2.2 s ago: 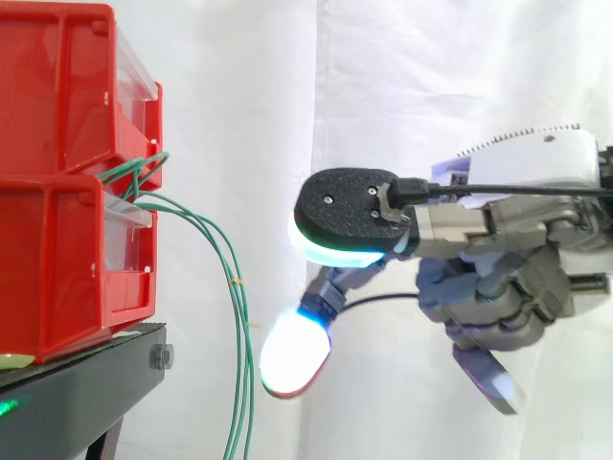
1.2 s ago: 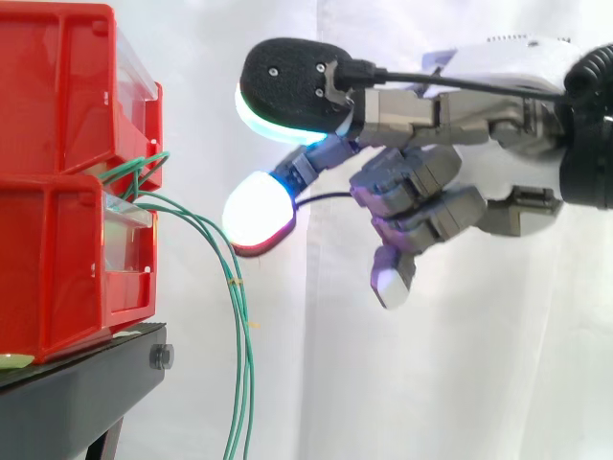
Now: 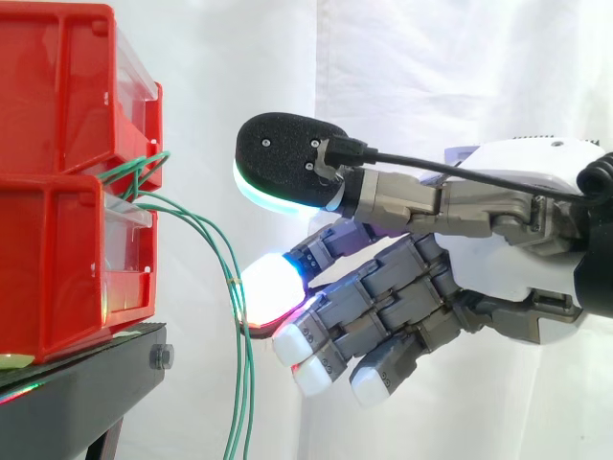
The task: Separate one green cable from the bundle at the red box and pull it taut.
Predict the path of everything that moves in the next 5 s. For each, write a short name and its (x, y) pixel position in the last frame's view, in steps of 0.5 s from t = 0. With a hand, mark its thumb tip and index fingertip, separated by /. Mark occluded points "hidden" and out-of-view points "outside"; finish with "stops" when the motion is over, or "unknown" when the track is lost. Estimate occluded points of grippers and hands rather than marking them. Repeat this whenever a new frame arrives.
five-fingered robot hand: (235, 163)/(241, 320) (238, 115)/(247, 309) (215, 123)/(229, 310) (220, 119)/(241, 315) (220, 121)/(247, 320) (211, 130)/(246, 323) (192, 140)/(233, 335) (192, 148)/(233, 347) (201, 136)/(238, 346) (198, 129)/(235, 344) (184, 126)/(230, 345)

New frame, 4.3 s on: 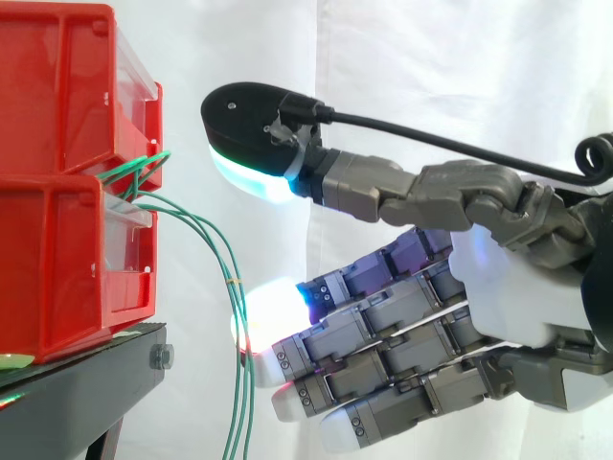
green cable: (241, 287) (241, 287) (241, 287) (241, 287) (241, 287) (241, 287) (236, 289) (239, 289) (235, 289) (231, 289) (225, 291)
green cable bundle: (233, 289) (233, 289) (233, 289) (233, 289) (233, 289) (233, 289) (226, 291) (229, 291) (226, 291) (222, 291) (216, 293)
five-fingered robot hand: (203, 130)/(238, 343) (189, 127)/(232, 345) (176, 124)/(227, 346) (168, 121)/(224, 347) (168, 134)/(227, 346) (148, 103)/(218, 306) (124, 159)/(219, 326) (113, 194)/(217, 323) (109, 188)/(212, 304) (104, 182)/(206, 285) (95, 194)/(199, 281)

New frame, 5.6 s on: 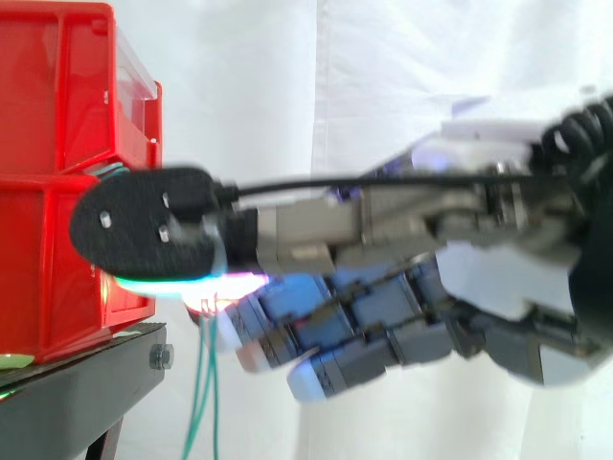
green cable: (215, 295) (232, 295) (207, 297) (185, 302) (213, 297) (230, 294) (232, 295) (234, 294) (235, 292) (244, 294) (227, 293)
green cable bundle: (204, 297) (219, 297) (200, 299) (178, 303) (205, 299) (220, 297) (223, 297) (227, 297) (229, 297) (235, 297) (224, 297)
five-fingered robot hand: (75, 241)/(188, 301) (105, 305)/(208, 351) (57, 207)/(178, 299) (59, 244)/(194, 355) (128, 280)/(215, 388) (119, 281)/(202, 378) (61, 357)/(176, 419) (63, 431)/(189, 458) (103, 434)/(219, 458) (139, 358)/(253, 449) (112, 184)/(234, 318)

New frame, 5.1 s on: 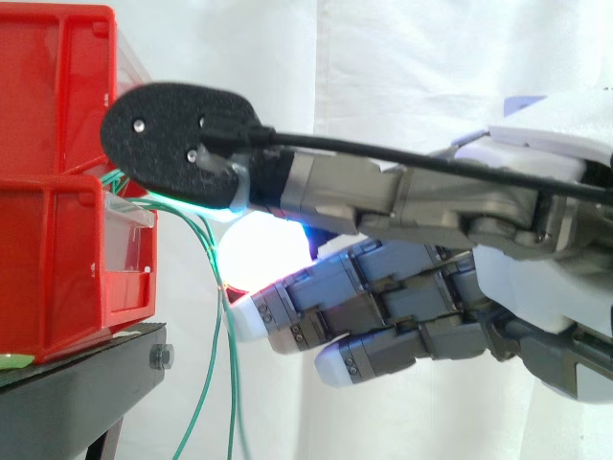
green cable: (222, 292) (184, 302) (217, 296) (228, 295) (237, 295) (237, 292) stops
green cable bundle: (220, 297) (180, 303) (209, 300) (216, 299) (214, 299) (215, 299) (218, 299) (221, 299) (216, 300) (209, 301) (220, 300)
five-fingered robot hand: (103, 146)/(227, 286) (80, 174)/(192, 307) (146, 267)/(222, 355) (124, 237)/(191, 324) (66, 226)/(154, 352) (62, 303)/(160, 414) (107, 264)/(170, 426) (153, 225)/(180, 438) (157, 241)/(187, 445) (138, 284)/(189, 444) (176, 241)/(191, 441)

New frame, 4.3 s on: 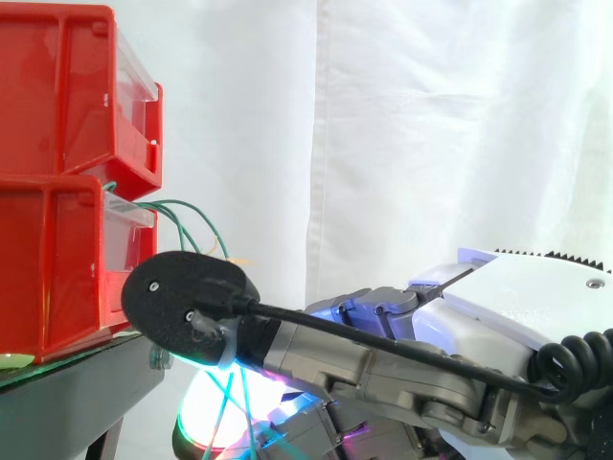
green cable: (238, 292) (240, 291) (242, 290) (244, 289) (247, 288) (255, 287) (261, 289) (272, 295) (273, 295) (283, 296) (293, 297)
green cable bundle: (205, 301) (216, 300) (226, 300) (219, 301) (216, 303) (220, 303) (224, 303) stops
five-fingered robot hand: (124, 301)/(188, 445) (161, 258)/(190, 442) (198, 216)/(193, 439) (187, 228)/(195, 438) (103, 329)/(197, 442) (130, 250)/(203, 440) (241, 171)/(206, 438) (186, 273)/(208, 442) (126, 339)/(223, 445) (201, 307)/(247, 439) (275, 276)/(271, 433)

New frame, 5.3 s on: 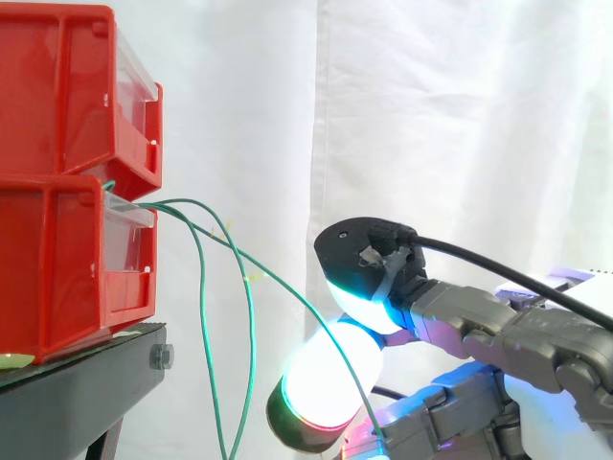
green cable: (299, 297) (279, 297) (267, 297) (267, 298) (261, 300) (252, 301) (245, 301) (231, 299) (231, 295) (241, 294) (256, 292)
green cable bundle: (226, 299) (222, 299) (219, 299) (219, 299) (217, 299) (214, 299) (212, 299) stops
five-fingered robot hand: (320, 257)/(285, 429) (256, 216)/(257, 415) (215, 206)/(238, 408) (209, 241)/(233, 413) (209, 264)/(227, 417) (216, 269)/(220, 421) (214, 286)/(221, 429) (202, 317)/(224, 443) (191, 309)/(226, 445) (211, 306)/(243, 448) (233, 303)/(242, 414)

